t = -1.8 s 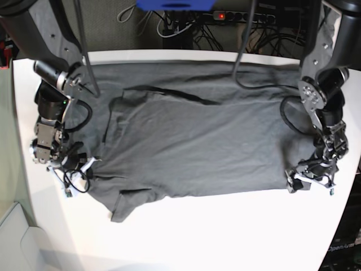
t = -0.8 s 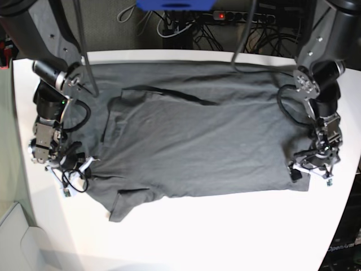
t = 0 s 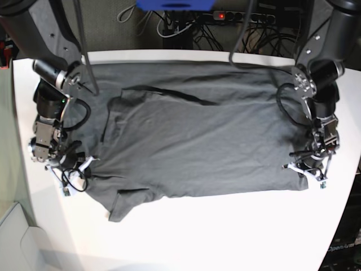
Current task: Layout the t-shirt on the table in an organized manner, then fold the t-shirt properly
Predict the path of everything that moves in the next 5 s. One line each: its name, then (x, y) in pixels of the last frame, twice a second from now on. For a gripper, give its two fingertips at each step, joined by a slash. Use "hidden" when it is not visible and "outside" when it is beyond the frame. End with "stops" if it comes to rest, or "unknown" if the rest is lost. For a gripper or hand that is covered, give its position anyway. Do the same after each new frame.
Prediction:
dark grey t-shirt: (189, 130) (183, 131) (179, 126) (176, 117) (174, 111) (174, 106) (174, 102) (172, 99) stops
robot's left gripper: (299, 176)/(298, 176) (302, 186)/(301, 186) (305, 178)/(304, 178) (308, 166)/(308, 166) (305, 142)/(304, 142) (306, 134)/(306, 134) (311, 139)/(310, 139) (307, 129)/(306, 130) (306, 123)/(304, 124) (309, 119)/(298, 123) (310, 118)/(298, 122)
robot's right gripper: (90, 173)/(88, 174) (69, 176)/(68, 176) (63, 157)/(62, 158) (58, 146)/(57, 146) (63, 119)/(62, 119) (64, 112)/(62, 112) (55, 114)/(54, 114) (56, 110)/(55, 110) (57, 105)/(51, 107) (46, 117)/(30, 123) (85, 149)/(71, 157)

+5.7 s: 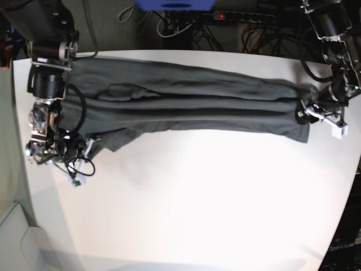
dark grey t-shirt: (171, 98) (167, 101) (171, 97) (171, 97) (171, 97) (171, 97) (171, 97) (168, 98) (155, 102) (141, 99) (139, 98)
robot's left gripper: (310, 117)/(298, 122) (309, 117)/(298, 122) (309, 116)/(298, 121) (310, 116)/(299, 121) (313, 115)/(297, 121) (309, 119)/(293, 124) (301, 119)/(291, 122) (297, 125)/(295, 125) (254, 145)/(252, 146) (196, 133)/(194, 133) (181, 120)/(178, 119)
robot's right gripper: (90, 154)/(89, 154) (60, 148)/(59, 148) (69, 97)/(68, 97) (72, 84)/(70, 85) (65, 82)/(47, 90) (82, 86)/(64, 95) (85, 84)/(68, 93) (85, 85)/(67, 93) (85, 85)/(67, 93) (79, 90)/(61, 98) (79, 90)/(61, 99)

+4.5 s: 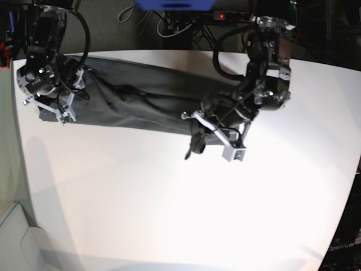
robot's left gripper: (196, 133)/(194, 133) (181, 120)/(178, 119) (162, 119)/(160, 118) (155, 122)/(153, 122) (157, 133)/(133, 125) (235, 139)/(212, 140) (225, 133)/(203, 132) (224, 131)/(202, 129) (224, 130)/(202, 129) (224, 131)/(202, 129) (222, 136)/(200, 134)
robot's right gripper: (79, 90)/(61, 98) (79, 90)/(61, 99) (79, 90)/(61, 99) (79, 90)/(61, 99) (79, 95)/(61, 104) (66, 99)/(46, 107) (60, 96)/(39, 98) (62, 90)/(42, 91) (63, 90)/(44, 90) (68, 90)/(52, 90) (66, 94)/(64, 93)

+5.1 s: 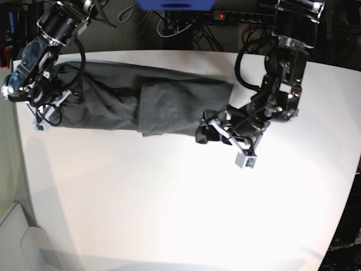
dark grey t-shirt: (138, 100) (152, 103) (159, 111) (178, 111) (193, 109) (197, 109) (200, 108) stops
robot's left gripper: (221, 141)/(198, 139) (262, 131)/(241, 134) (283, 117)/(264, 123) (279, 110)/(259, 117) (279, 107)/(260, 114) (279, 105)/(259, 112) (279, 105)/(259, 112) (283, 107)/(263, 114) (342, 90)/(325, 100) (342, 86)/(325, 96) (342, 86)/(325, 97)
robot's right gripper: (66, 94)/(63, 94) (77, 103)/(74, 104) (92, 126)/(90, 127) (156, 120)/(153, 121) (207, 103)/(206, 105) (218, 119)/(216, 120) (231, 112)/(229, 114) (240, 117)/(227, 132) (204, 119)/(201, 122) (185, 122)/(184, 122) (194, 116)/(194, 117)

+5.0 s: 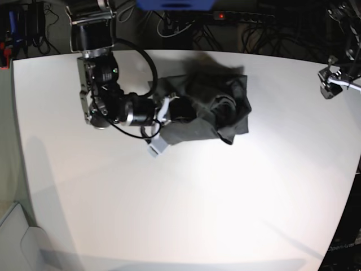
dark grey t-shirt: (202, 107) (204, 105) (204, 104) (204, 104) (203, 104) (202, 104) (202, 104) (202, 104) (197, 105) (189, 107) (166, 111)
robot's left gripper: (342, 86)/(325, 97) (342, 84)/(325, 94) (332, 83)/(314, 93) (323, 82)/(305, 91) (322, 79)/(304, 89) (304, 89)/(284, 95) (268, 81)/(246, 85) (261, 91)/(239, 93) (256, 108)/(236, 113) (226, 116)/(210, 117) (192, 141)/(189, 138)
robot's right gripper: (194, 116)/(194, 117) (255, 89)/(255, 90) (233, 122)/(233, 122) (239, 140)/(239, 140) (229, 134)/(228, 134) (201, 153)/(201, 154) (161, 136)/(161, 137) (145, 128)/(144, 128) (122, 128)/(122, 128) (93, 127)/(93, 127) (26, 109)/(26, 109)

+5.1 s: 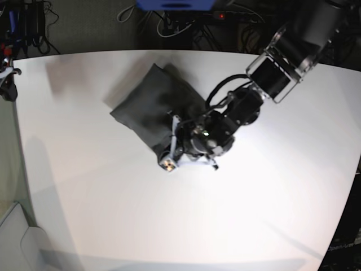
dark grey t-shirt: (161, 112) (149, 120) stops
robot's left gripper: (183, 143)/(180, 139) (155, 151)/(154, 147) (154, 167)/(152, 144) (171, 218)/(151, 185) (292, 170)/(261, 155) (324, 124)/(320, 123) (325, 111)/(321, 110) (322, 92)/(318, 91) (261, 42)/(257, 39) outside outside
robot's right gripper: (16, 100)/(16, 100) (7, 73)/(6, 73) (8, 80)/(8, 80) (20, 96)/(20, 96) (93, 135)/(92, 135) (143, 110)/(143, 110) (152, 85)/(152, 85) (151, 78)/(150, 78) (98, 37)/(97, 37) (101, 7)/(100, 7) outside

